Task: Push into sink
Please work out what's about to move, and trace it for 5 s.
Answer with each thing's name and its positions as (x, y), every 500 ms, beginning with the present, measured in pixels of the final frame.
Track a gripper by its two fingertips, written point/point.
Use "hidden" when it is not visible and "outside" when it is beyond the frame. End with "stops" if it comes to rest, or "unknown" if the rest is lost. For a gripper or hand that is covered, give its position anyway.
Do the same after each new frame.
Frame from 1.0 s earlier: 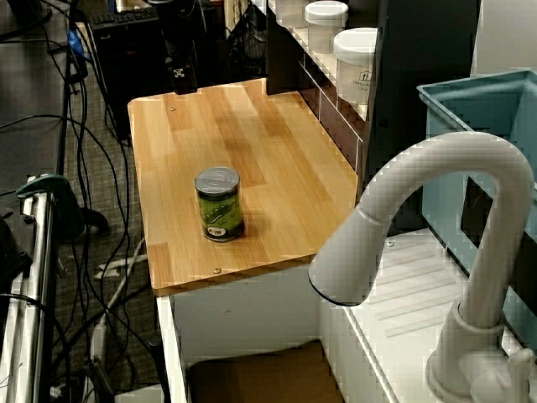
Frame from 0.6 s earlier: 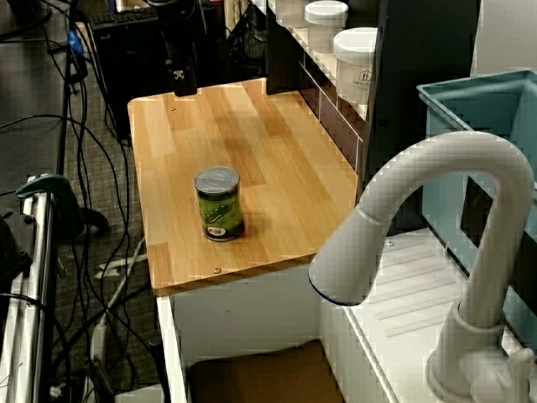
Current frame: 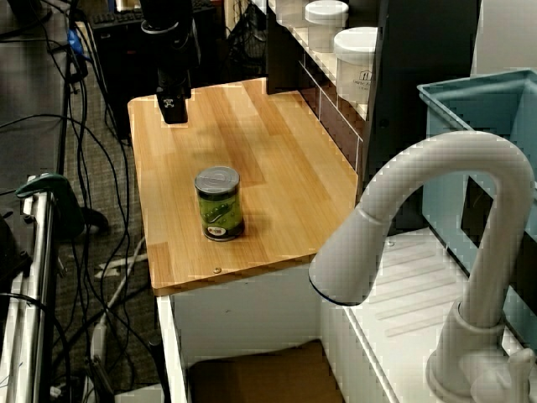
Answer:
green-labeled tin can: (219, 204) (219, 204) (219, 204) (219, 204) (219, 204) (219, 204) (219, 204) (219, 204) (222, 206) (235, 216) (248, 226)
black robot gripper: (175, 123)/(179, 118) (178, 127)/(182, 123) (191, 133)/(195, 128) (194, 145)/(198, 141) (194, 151)/(198, 147) (197, 158)/(201, 154) (201, 165)/(206, 161) (207, 177)/(212, 172) (209, 189)/(215, 184) (215, 201)/(221, 195) (221, 212)/(227, 207)

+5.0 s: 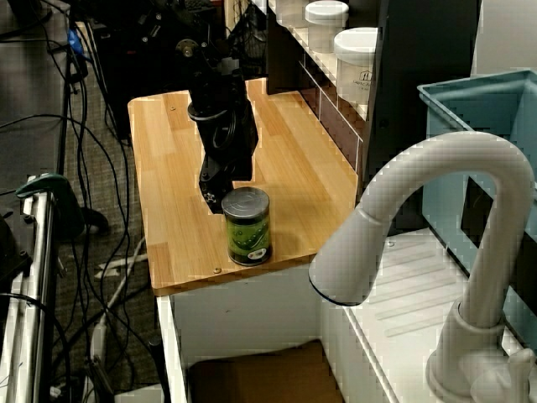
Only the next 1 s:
green-labeled tin can: (248, 226) (259, 232) (265, 237)
black robot gripper: (221, 212)/(227, 207) (227, 222)/(235, 215) (231, 237)/(258, 212)

